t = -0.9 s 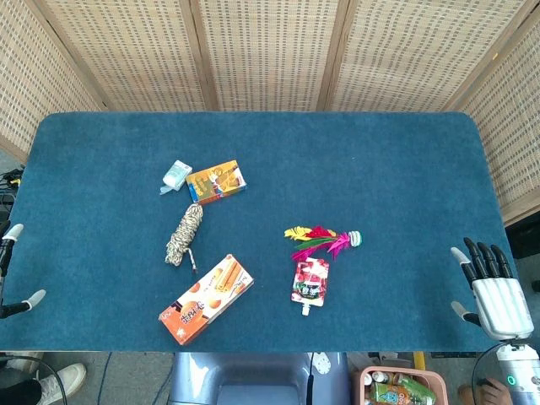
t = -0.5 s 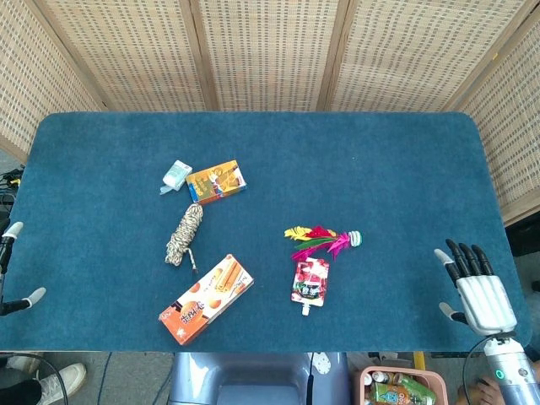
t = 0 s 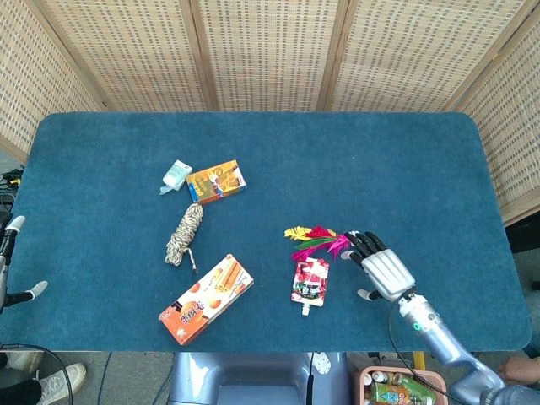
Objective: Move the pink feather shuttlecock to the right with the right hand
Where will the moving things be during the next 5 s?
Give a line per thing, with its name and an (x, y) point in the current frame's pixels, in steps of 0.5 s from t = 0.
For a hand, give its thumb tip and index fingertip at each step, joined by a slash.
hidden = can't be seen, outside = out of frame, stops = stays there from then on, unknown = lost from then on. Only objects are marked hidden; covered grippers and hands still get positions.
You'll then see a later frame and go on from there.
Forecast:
pink feather shuttlecock: (323, 240) (316, 238) (313, 231) (313, 229) (313, 224) (311, 221) (311, 215) (328, 213) (348, 215) (361, 219) (363, 219)
left hand: (46, 283)/(23, 218) (49, 281)/(27, 216) (49, 278)/(27, 213) (51, 279)/(31, 215) (50, 278)/(29, 214) (51, 279)/(30, 214) (52, 280)/(31, 215) (53, 282)/(34, 217) (56, 284)/(38, 219) (57, 286)/(39, 220) (50, 290)/(30, 225)
right hand: (359, 292)/(343, 256) (326, 265)/(313, 232) (318, 251)/(307, 224) (316, 249)/(306, 224) (315, 229)/(311, 219) (313, 225)/(312, 218) (315, 220)/(316, 212) (332, 217)/(336, 204) (351, 220)/(358, 202) (367, 229)/(374, 192) (397, 249)/(398, 199)

